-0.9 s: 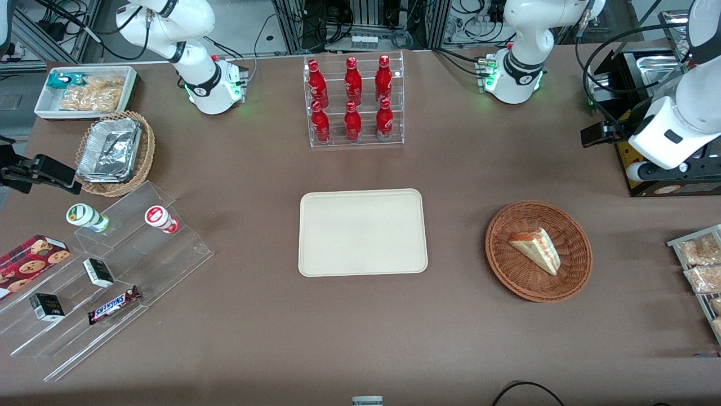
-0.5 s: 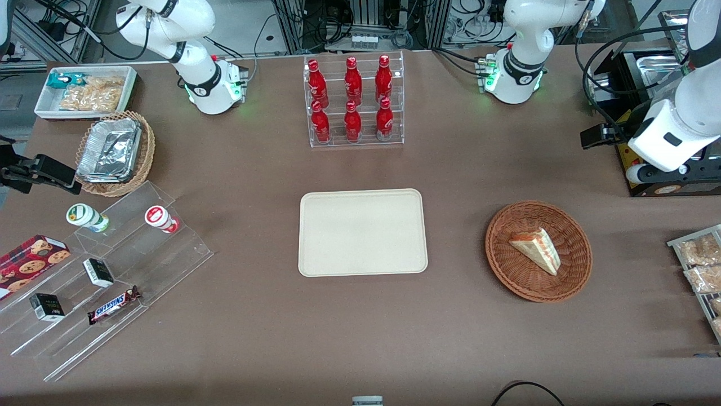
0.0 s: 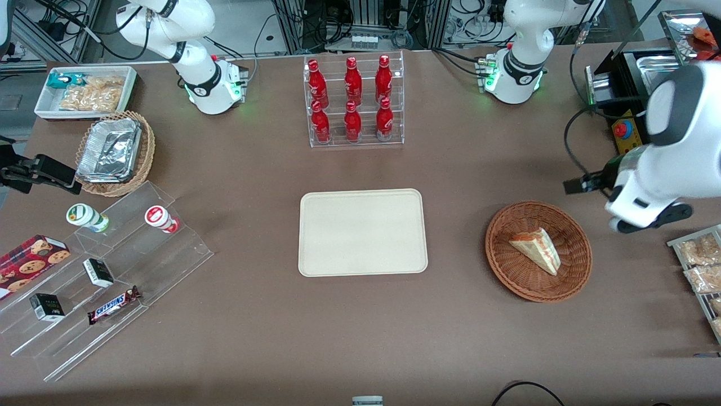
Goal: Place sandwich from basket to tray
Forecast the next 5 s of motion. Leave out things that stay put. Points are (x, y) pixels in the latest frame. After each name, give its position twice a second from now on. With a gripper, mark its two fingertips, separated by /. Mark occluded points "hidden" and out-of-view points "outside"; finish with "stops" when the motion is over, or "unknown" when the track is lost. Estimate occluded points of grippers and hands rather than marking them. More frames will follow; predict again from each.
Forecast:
wrapped triangular sandwich: (539, 249) (539, 249) (539, 249) (539, 249) (539, 249) (541, 256) (481, 247) (412, 234) (376, 225) stops
gripper: (569, 186)/(608, 175) (538, 219)/(567, 201) (530, 237)/(554, 217) (529, 248)/(550, 226) (527, 248)/(540, 231) (537, 247)/(541, 242) (478, 238)/(482, 236) (402, 206)/(407, 205) (373, 207)/(379, 206) (364, 215)/(384, 212) (368, 230)/(401, 223)

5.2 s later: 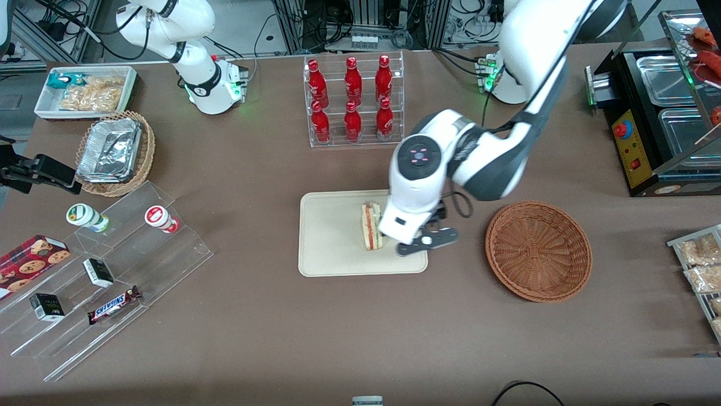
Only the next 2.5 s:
gripper: (393, 234)/(427, 224) (492, 225)/(531, 213) (557, 204)/(599, 191) (583, 152)/(630, 141) stops

